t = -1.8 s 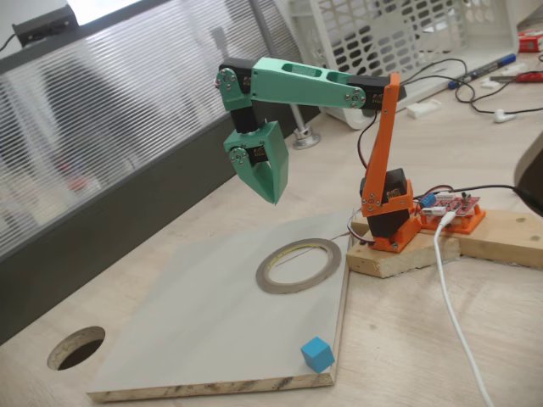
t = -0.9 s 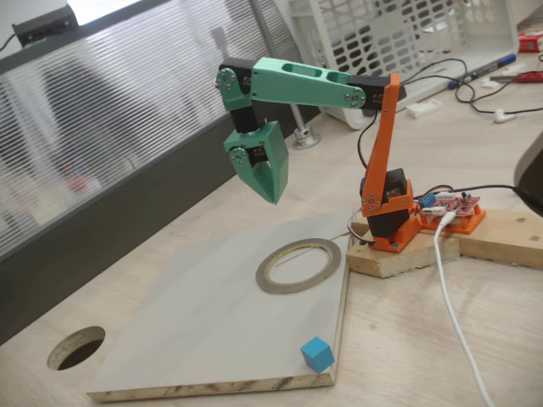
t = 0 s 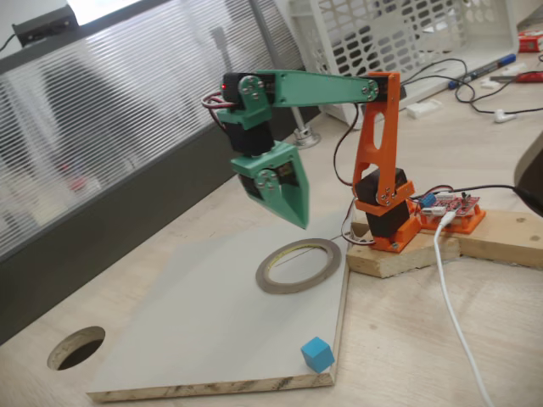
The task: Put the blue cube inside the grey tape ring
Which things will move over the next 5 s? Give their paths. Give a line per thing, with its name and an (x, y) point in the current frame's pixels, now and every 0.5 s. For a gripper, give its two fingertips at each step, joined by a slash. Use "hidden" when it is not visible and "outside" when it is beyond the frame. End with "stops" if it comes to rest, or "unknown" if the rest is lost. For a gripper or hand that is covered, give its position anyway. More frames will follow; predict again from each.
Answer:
gripper: (310, 243)/(310, 243) (344, 247)/(343, 247) (344, 247)/(344, 247) (344, 247)/(344, 247) (367, 251)/(366, 251) (354, 286)/(353, 286) (333, 335)/(332, 335) (333, 335)/(332, 335) (333, 335)/(332, 335) (342, 330)/(341, 330) (346, 306)/(274, 287)

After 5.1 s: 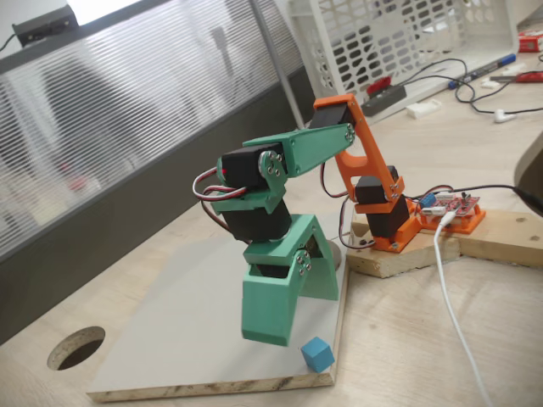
blue cube: (317, 354) (317, 354) (317, 354) (317, 354) (317, 354) (317, 355) (317, 357) (316, 358) (316, 360) (316, 357) (291, 315)
gripper: (344, 301)/(260, 279) (344, 298)/(255, 276) (346, 300)/(256, 278) (360, 327)/(268, 297) (362, 329)/(269, 299) (371, 341)/(277, 308) (370, 350)/(277, 316) (366, 367)/(312, 346) (361, 375)/(340, 366) (361, 375)/(347, 369) (333, 336)/(319, 332)

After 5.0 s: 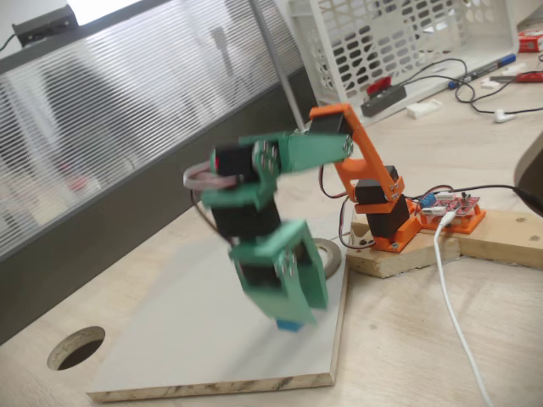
blue cube: (291, 315) (277, 266) (268, 230) (277, 242) (284, 252) (286, 248) (298, 249) (300, 247) (294, 254) stops
gripper: (333, 336)/(319, 332) (298, 275)/(287, 273) (269, 257)/(268, 252) (276, 269)/(279, 263) (288, 273)/(292, 266) (289, 271)/(292, 264) (298, 266)/(302, 260) (303, 265)/(307, 258) (295, 273)/(300, 267) stops

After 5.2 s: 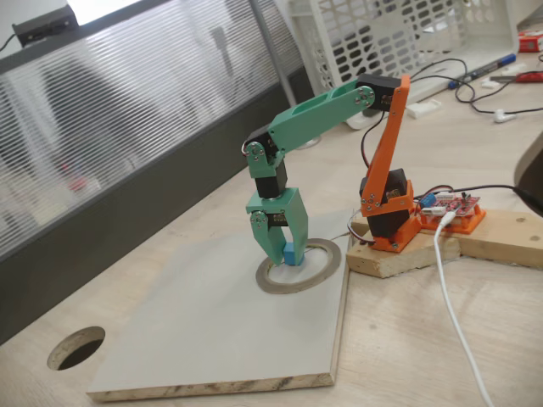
gripper: (295, 273)/(299, 266) (294, 272)/(299, 265) (294, 272)/(298, 266) (295, 268)/(311, 245) (312, 251)/(340, 206) (302, 206)/(332, 164) (297, 201)/(328, 159) (297, 201)/(328, 159) (307, 214)/(317, 200) (306, 213)/(306, 212) (306, 213)/(306, 212)

